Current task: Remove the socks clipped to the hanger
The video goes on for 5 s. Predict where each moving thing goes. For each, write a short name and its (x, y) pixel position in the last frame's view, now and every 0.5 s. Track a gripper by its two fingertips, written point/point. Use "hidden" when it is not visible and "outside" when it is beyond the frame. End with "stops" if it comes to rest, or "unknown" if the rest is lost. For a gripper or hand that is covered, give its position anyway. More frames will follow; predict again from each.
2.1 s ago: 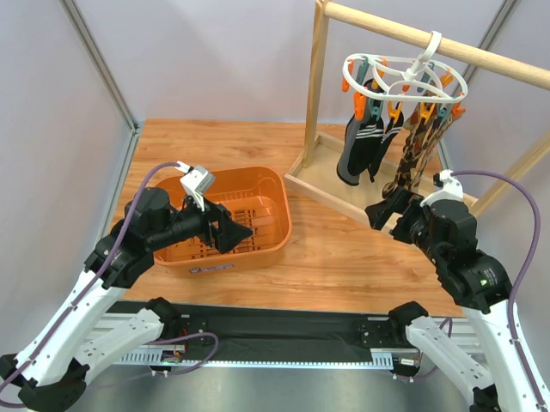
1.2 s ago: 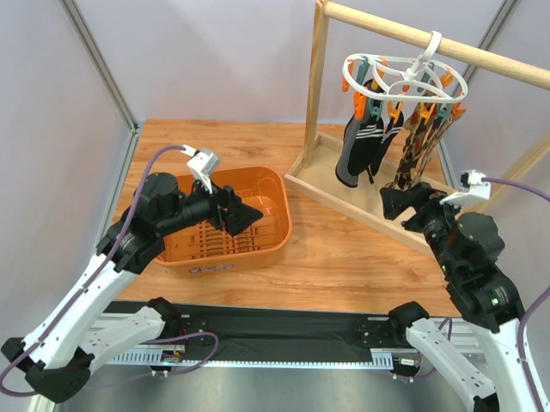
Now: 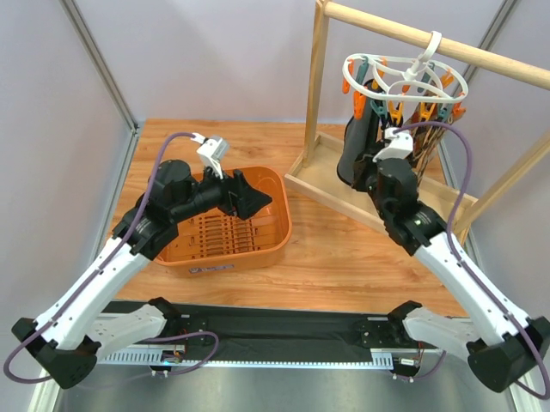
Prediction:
black sock with white stripes: (371, 146) (371, 153) (371, 155) (371, 158) (372, 158) (371, 161) (370, 168) stops
robot's left gripper: (252, 188)/(271, 197) (298, 176)/(310, 183) (338, 165)/(343, 168) (361, 167)/(362, 169) (376, 172)/(376, 172) stops
robot's right gripper: (355, 164)/(355, 164) (347, 178)/(347, 178) (347, 187)/(347, 187) (351, 192)/(351, 192) (351, 193)/(352, 193) (371, 186)/(390, 186) (371, 131)/(392, 134) (377, 118)/(399, 119) (371, 117)/(395, 118) (372, 113)/(394, 113) (377, 113)/(391, 114)

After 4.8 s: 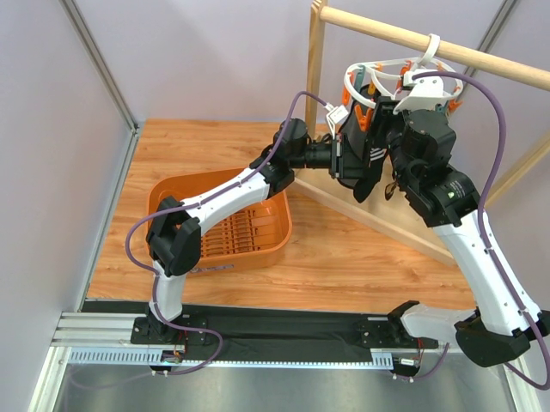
black sock with white stripes: (370, 169) (366, 180) (313, 171) (246, 200) (251, 235) stops
black sock with white stripes: hidden (387, 150) (389, 149) (392, 149) (392, 150) (392, 149) (395, 150) stops
robot's left gripper: (375, 175)/(375, 175) (377, 177)/(377, 177) (345, 170)/(345, 170) (249, 197)/(249, 197) (229, 206)/(255, 210) (255, 197)/(273, 206) (284, 186)/(296, 193) (347, 166)/(353, 170) (371, 160)/(373, 163) (375, 160)/(373, 162) (375, 171)/(373, 172)
robot's right gripper: (374, 113)/(394, 114) (381, 112)/(388, 112) (370, 119)/(397, 120) (364, 179)/(396, 179) (356, 192)/(387, 194) (365, 169)/(393, 175) (377, 161)/(377, 161) stops

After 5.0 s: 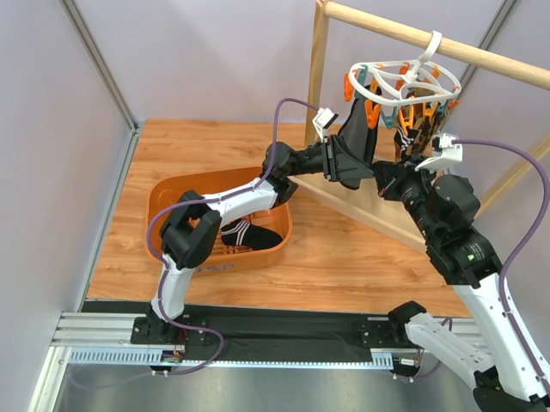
black sock with white stripes: (398, 152) (398, 152) (395, 150) (391, 150) (389, 152) (387, 153) (386, 155) (388, 156) (388, 157) (365, 197) (361, 181)
robot's left gripper: (376, 172)/(374, 173) (379, 174)/(378, 174) (379, 172)/(379, 172) (380, 171)/(380, 171) (376, 179)/(376, 179) (374, 181)/(374, 181) (375, 183)/(375, 183) (376, 186)/(376, 186) (376, 186)/(376, 186) (376, 187)/(376, 187) (371, 189)/(371, 189)
robot's right gripper: (374, 164)/(374, 164) (374, 164)/(374, 164) (371, 165)/(387, 168) (409, 137)/(434, 142) (410, 123)/(431, 125) (404, 120)/(423, 119) (397, 119)/(416, 117) (396, 112)/(414, 110) (395, 108)/(412, 106) (405, 105)/(407, 105) (399, 111)/(417, 109)

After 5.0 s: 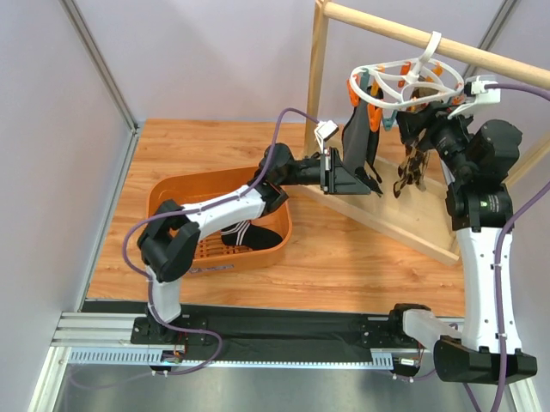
black sock with white stripes: (361, 179) (274, 191) (254, 227) (249, 234) stops
brown argyle sock: (412, 150) (402, 152) (410, 150) (409, 152) (409, 152) (407, 156) (405, 162) (402, 169) (402, 172) stops
robot's left gripper: (369, 189)/(369, 189) (276, 169)/(276, 169) (222, 211)/(247, 210) (240, 187)/(262, 191) (252, 189)/(269, 194) (264, 193)/(277, 199) (304, 199)/(316, 206) (348, 198)/(357, 208) (371, 203)/(373, 205) (374, 200)/(374, 200) (372, 205)/(372, 205)
robot's right gripper: (398, 112)/(419, 111) (404, 153)/(428, 158) (409, 169)/(432, 179) (407, 164)/(421, 170) (392, 175)/(407, 183) (390, 183)/(390, 183) (382, 182)/(382, 182) (371, 193)/(371, 193) (372, 196)/(372, 196) (401, 183)/(416, 191) (422, 132)/(439, 139)

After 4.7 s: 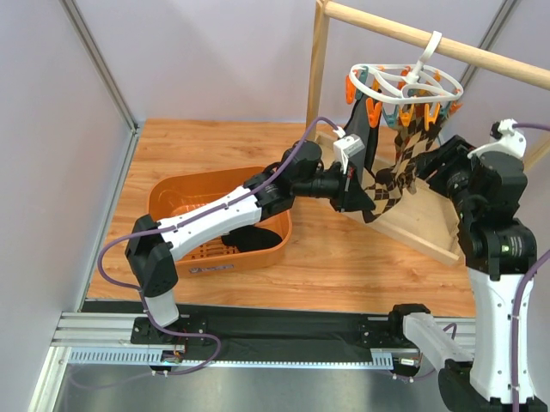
brown argyle sock: (399, 173) (398, 173) (398, 173) (398, 173) (397, 173) (366, 211) (299, 201) (237, 210) (225, 233) stops
brown argyle sock: (423, 144) (423, 144) (423, 144) (423, 144) (422, 144) (419, 147) (419, 147) (421, 146) (424, 147) (426, 157) (421, 158)
robot's left gripper: (374, 205)/(374, 205) (371, 205)/(371, 205) (370, 206)/(370, 206) (370, 206)/(370, 206) (371, 206)/(371, 206) (371, 206)/(371, 206) (326, 185)/(326, 185) (233, 191)/(241, 193) (232, 202)/(256, 208) (256, 199)/(272, 207) (269, 197)/(284, 206)
robot's right gripper: (420, 155)/(439, 166) (428, 123)/(445, 130) (428, 111)/(448, 117) (427, 105)/(445, 110) (426, 105)/(440, 109) (432, 105)/(435, 106) (420, 117)/(439, 123) (408, 160)/(431, 169) (407, 167)/(426, 175) (410, 169)/(410, 169) (413, 171)/(413, 171)

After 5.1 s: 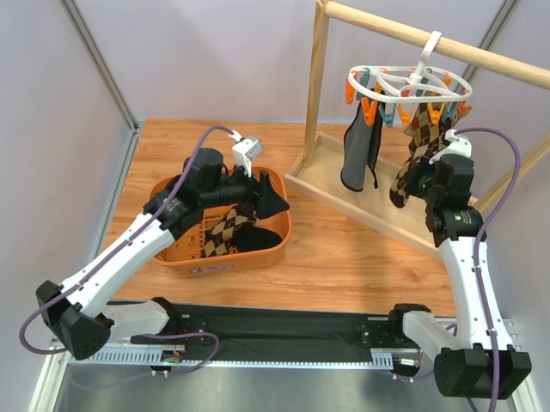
brown argyle sock: (419, 157) (409, 161) (408, 159) (408, 160) (406, 161) (402, 163) (401, 168) (397, 167) (392, 156) stops
robot's left gripper: (274, 196)/(289, 206) (330, 192)/(346, 207) (359, 193)/(376, 208) (367, 196)/(375, 202) (370, 198)/(370, 198) (362, 202)/(362, 202) (360, 208)/(360, 208) (355, 208)/(355, 208) (342, 186)/(342, 186) (341, 186)/(341, 186) (339, 179)/(339, 179)
robot's right gripper: (406, 173)/(406, 173) (391, 174)/(391, 174) (383, 177)/(383, 177) (382, 178)/(382, 178) (407, 172)/(423, 182) (441, 130)/(458, 138) (445, 123)/(458, 128) (440, 120)/(453, 125) (441, 118)/(453, 124) (440, 108)/(451, 113) (441, 104)/(449, 107)

